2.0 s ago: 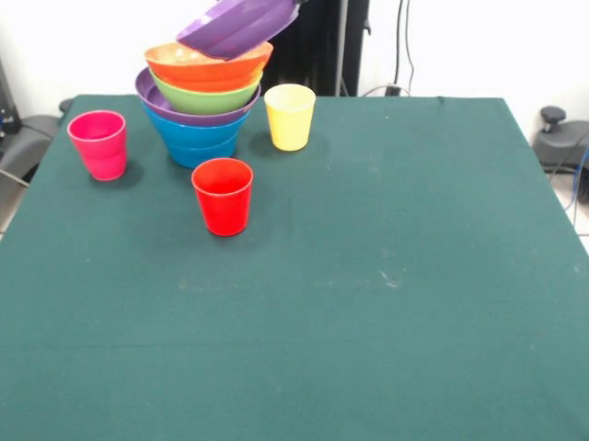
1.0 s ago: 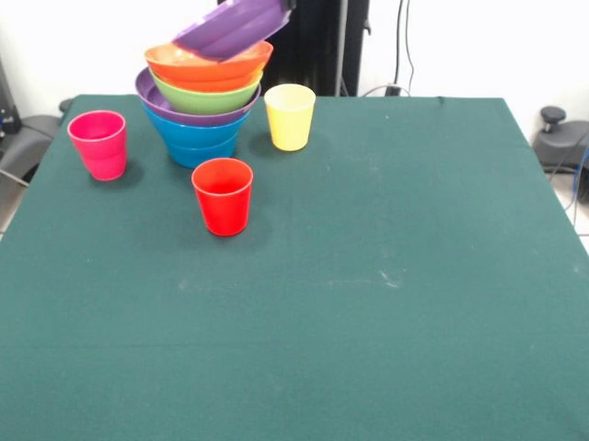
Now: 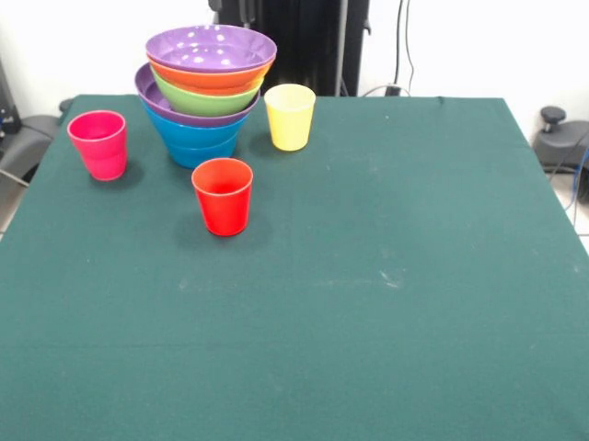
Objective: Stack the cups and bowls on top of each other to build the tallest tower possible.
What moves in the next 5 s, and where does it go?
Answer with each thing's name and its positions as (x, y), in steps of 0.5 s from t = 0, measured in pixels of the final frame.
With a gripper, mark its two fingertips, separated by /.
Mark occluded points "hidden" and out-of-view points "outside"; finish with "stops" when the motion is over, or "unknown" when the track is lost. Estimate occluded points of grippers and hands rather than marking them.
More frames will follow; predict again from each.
gripper: (244, 20)/(221, 10) (255, 24)/(230, 15) (299, 64)/(271, 55) (321, 93)/(289, 84) (319, 108)/(288, 99) (321, 129)/(290, 119) (313, 132)/(284, 122) (325, 100)/(297, 90) (335, 76)/(307, 67) (334, 87)/(307, 78) (335, 93)/(309, 84)

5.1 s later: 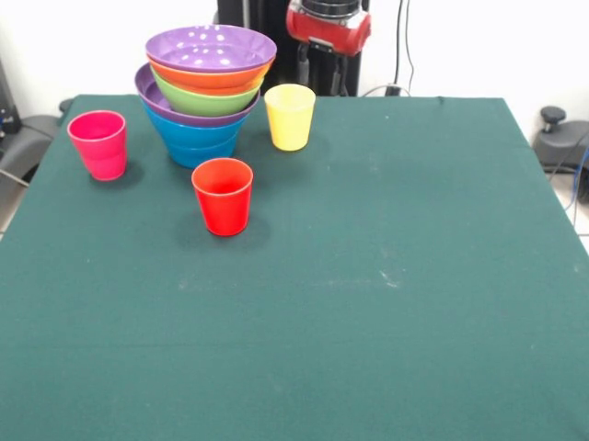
yellow cup: (290, 117) (290, 117) (290, 115) (291, 112) (293, 105) (294, 98) (297, 93) (294, 63) (290, 46) (283, 26) (268, 7)
gripper: (334, 94)/(309, 85) (318, 100)/(295, 90) (316, 106)/(294, 96) (323, 113)/(301, 104) (326, 113)/(313, 107) (316, 107)/(315, 107) (321, 93)/(321, 93) (320, 63)/(320, 63) (317, 49)/(317, 49) (318, 28)/(318, 28) (297, 1)/(297, 1)

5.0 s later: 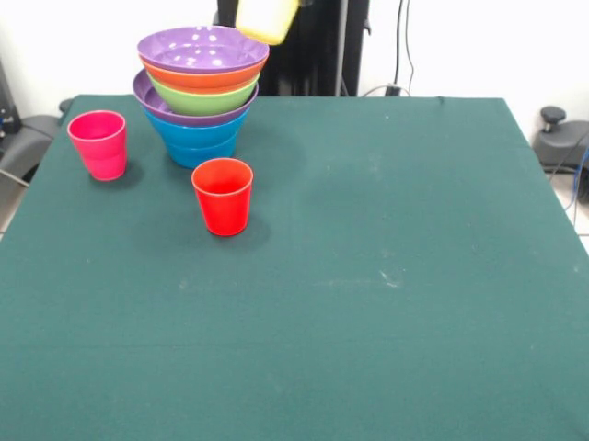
yellow cup: (268, 7) (222, 3) (209, 5) (215, 6) (211, 11) (210, 24) (214, 33) stops
gripper: (297, 1)/(297, 1) outside outside (245, 1)/(245, 1) (238, 3)/(238, 3) (242, 13)/(220, 2) (240, 14)/(218, 3) (239, 12)/(216, 2) (228, 4)/outside (210, 18)/(188, 9) (229, 28)/(206, 20)

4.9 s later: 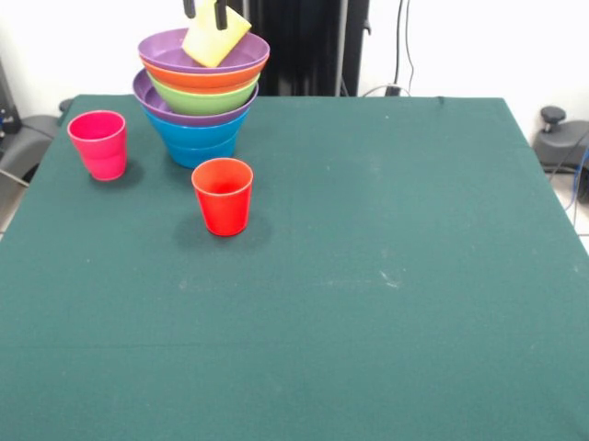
yellow cup: (214, 32) (214, 32) (216, 34) (221, 39) (222, 38) (225, 36) (229, 44) (226, 53) stops
gripper: (222, 28)/(199, 18) (250, 35)/(224, 26) (253, 71)/(227, 63) (256, 75)/(230, 66) (250, 58)/(223, 49) (248, 24)/(221, 14) (246, 7)/outside (256, 6)/outside (278, 40)/(249, 30) (275, 78)/(248, 68) (270, 82)/(244, 72)

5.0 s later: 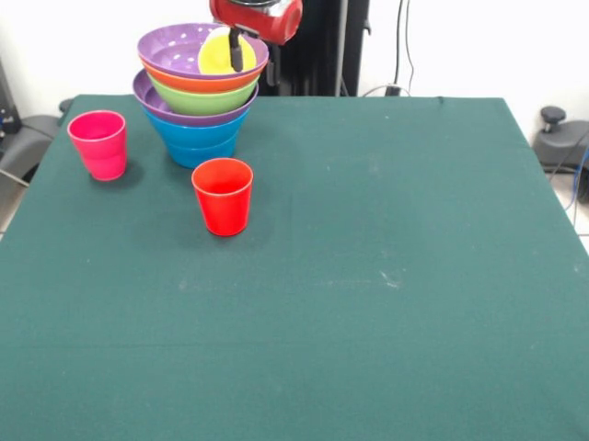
light purple bowl: (203, 54) (203, 54) (203, 54) (203, 54) (204, 54) (208, 54) (210, 54) (220, 53) (230, 52) (218, 53) (215, 53)
yellow cup: (226, 53) (226, 53) (226, 53) (226, 53) (227, 53) (231, 53) (232, 52) (236, 51) (239, 49) (236, 40) (229, 20)
orange bowl: (203, 70) (203, 70) (203, 70) (203, 70) (204, 70) (207, 69) (209, 68) (217, 67) (225, 67) (215, 68) (213, 68)
green bowl: (202, 90) (202, 90) (202, 90) (202, 90) (203, 90) (205, 89) (206, 87) (214, 85) (220, 83) (211, 85) (209, 85)
dark purple bowl: (196, 98) (196, 98) (196, 98) (196, 98) (196, 98) (198, 98) (198, 96) (204, 93) (208, 90) (200, 93) (199, 94)
gripper: (269, 82)/(243, 72) (259, 69)/(232, 58) (238, 43)/(211, 32) (235, 36)/(211, 25) (247, 43)/(223, 32) (244, 50)/(220, 39) (234, 55)/(211, 45) (221, 52)/(220, 51) (217, 50)/(217, 50) (215, 42)/(215, 42) outside

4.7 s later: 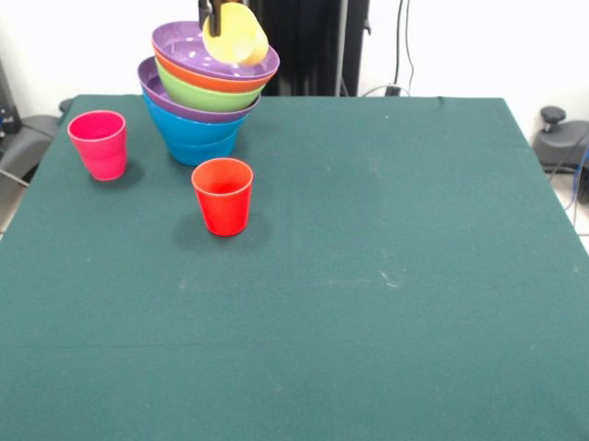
yellow cup: (235, 34) (225, 10) (221, 4) (246, 36) (283, 88) (303, 148) (312, 198) (330, 219) (331, 211) (331, 202) (331, 201)
gripper: (212, 32)/(212, 32) outside outside (216, 32)/(216, 32) (265, 96)/(265, 96) (270, 139)/(270, 139) (279, 165)/(246, 152) (267, 188)/(235, 174) (263, 187)/(231, 173) (242, 171)/(212, 157) (224, 178)/(196, 163)

